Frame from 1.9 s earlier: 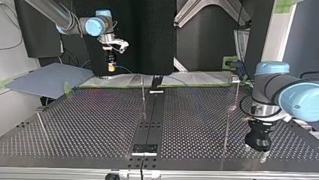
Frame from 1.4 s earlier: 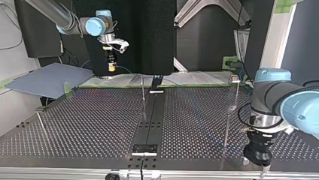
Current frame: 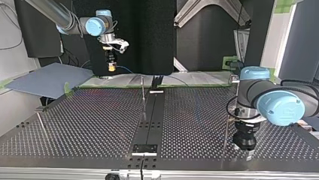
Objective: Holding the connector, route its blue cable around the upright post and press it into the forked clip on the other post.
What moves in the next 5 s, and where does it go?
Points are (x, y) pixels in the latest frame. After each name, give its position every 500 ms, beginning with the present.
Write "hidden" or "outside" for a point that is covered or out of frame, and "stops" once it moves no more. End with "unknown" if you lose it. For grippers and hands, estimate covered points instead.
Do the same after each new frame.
robot's left gripper: (244, 153) (243, 148) (242, 142) (240, 136) (242, 131) (240, 129) (242, 130) (242, 123) (247, 113) (268, 118) (270, 124)

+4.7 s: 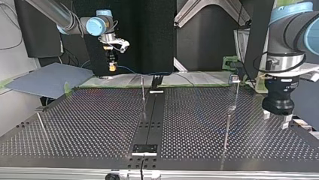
robot's left gripper: (276, 122) (258, 120) (246, 109) (244, 100) (244, 97) (243, 99) (226, 99) (209, 102) (196, 103) (188, 104) (197, 109)

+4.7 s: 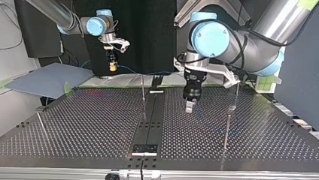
robot's left gripper: (191, 107) (199, 110) (196, 115) (197, 114) (199, 115) (200, 117) (202, 119) (203, 117) (202, 110) (202, 102) (202, 96)

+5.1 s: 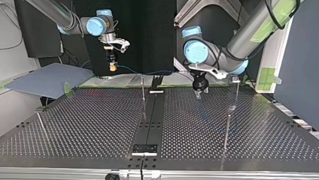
robot's left gripper: (202, 95) (200, 89) (196, 86) (192, 85) (188, 82) (183, 81) (181, 80) (176, 77) (173, 75) (169, 75) (164, 73)
robot's right gripper: (114, 66) (114, 66) (114, 66) (114, 66) (114, 66) (115, 66) (117, 66) (117, 66) (118, 66) stops

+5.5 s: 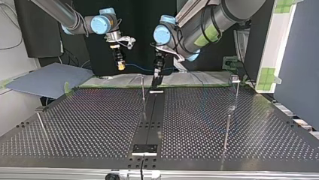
blue cable with connector: (204, 93) (206, 92) (207, 92) (207, 92) (207, 92) (205, 92) (204, 91) (201, 91) (195, 91) (192, 92) (192, 94)
robot's right gripper: (122, 65) (124, 65) (126, 65) (126, 65) (126, 65) (124, 65) (124, 63) (123, 61) (121, 63) (118, 66) (115, 69)

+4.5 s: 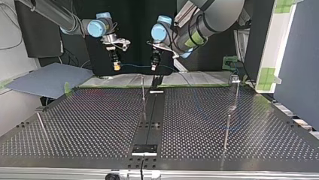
blue cable with connector: (192, 92) (192, 94) (190, 95) (187, 97) (186, 98) (184, 100) (182, 101) (181, 102) (183, 101) (185, 100) (186, 100)
robot's left gripper: (153, 69) (151, 72) (151, 74) (154, 77) (155, 80) (155, 83) (153, 85) (152, 90) (155, 89) (154, 84) (155, 82)
robot's right gripper: (118, 66) (115, 69) (114, 70) (111, 69) (111, 70) (110, 73) (109, 76) (104, 79) stops

